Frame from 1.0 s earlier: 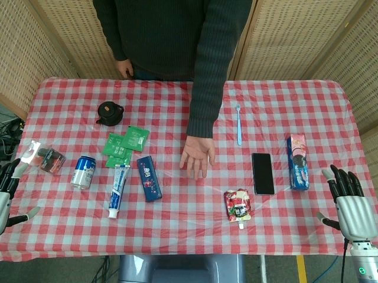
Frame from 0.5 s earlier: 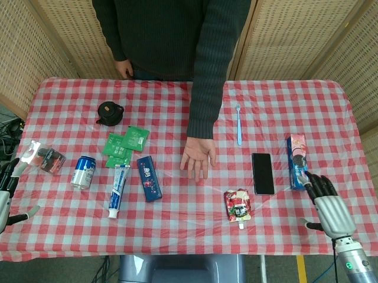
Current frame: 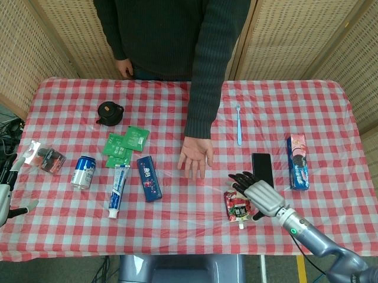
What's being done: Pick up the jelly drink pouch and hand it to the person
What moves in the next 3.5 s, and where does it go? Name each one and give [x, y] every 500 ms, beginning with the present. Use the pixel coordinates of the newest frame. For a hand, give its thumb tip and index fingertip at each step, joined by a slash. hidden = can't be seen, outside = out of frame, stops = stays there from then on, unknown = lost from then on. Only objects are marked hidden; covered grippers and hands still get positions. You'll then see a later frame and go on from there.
red jelly drink pouch: [238, 207] [238, 206] [238, 201] [229, 187] [207, 172] [192, 164] [192, 162] [196, 163]
left robot hand: [37, 202]/[31, 152] [35, 199]/[23, 154] [37, 199]/[27, 153] [37, 198]/[29, 152] [36, 197]/[24, 153] [34, 197]/[20, 153] [35, 198]/[23, 154] [37, 200]/[31, 152]
right robot hand: [250, 219]/[227, 183] [239, 217]/[218, 195] [235, 210]/[221, 195] [226, 197]/[214, 184] [204, 183]/[192, 167] [193, 173]/[175, 145] [220, 163]/[199, 118] [280, 165]/[271, 119]
human hand on the right: [210, 166]/[203, 179] [209, 165]/[201, 177] [209, 164]/[202, 176] [212, 165]/[205, 177] [214, 165]/[207, 178] [213, 165]/[206, 177] [212, 163]/[205, 173] [214, 162]/[208, 172]

